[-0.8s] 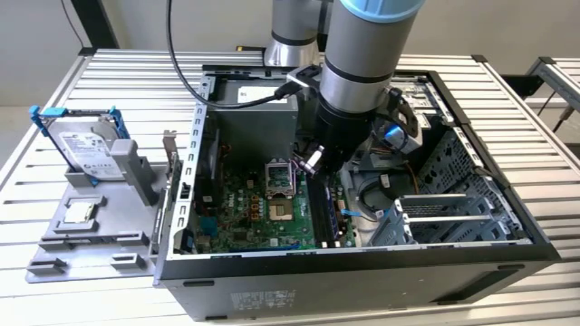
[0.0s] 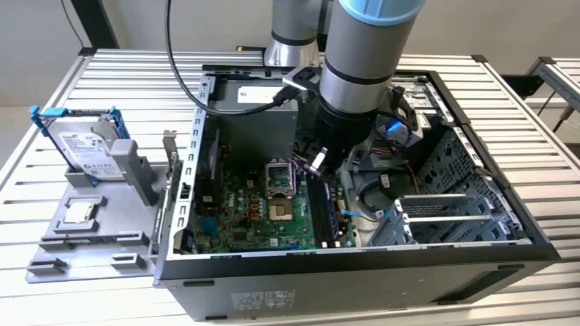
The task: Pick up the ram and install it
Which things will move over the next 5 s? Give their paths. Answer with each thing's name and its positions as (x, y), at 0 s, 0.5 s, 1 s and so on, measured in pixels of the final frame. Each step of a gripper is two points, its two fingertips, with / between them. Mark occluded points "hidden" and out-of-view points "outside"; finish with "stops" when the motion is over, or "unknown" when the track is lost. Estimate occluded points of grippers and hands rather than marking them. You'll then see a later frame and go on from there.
robot gripper: (312, 173)/(319, 177) (314, 173)/(321, 177) (317, 174)/(324, 178) (320, 175)/(327, 179) (322, 176)/(329, 179) (325, 176)/(332, 180) (327, 178)/(334, 180) (329, 179)/(336, 181) stops

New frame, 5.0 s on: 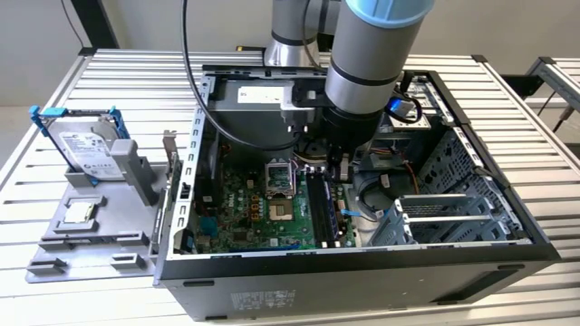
robot gripper: (333, 180)/(341, 181) (333, 186)/(341, 187) (333, 191)/(342, 192) (334, 197)/(342, 198) (334, 203)/(342, 204) (334, 204)/(342, 205) (333, 204)/(341, 205) (332, 204)/(340, 205) (333, 200)/(341, 201) (337, 192)/(345, 193) (341, 183)/(349, 184)

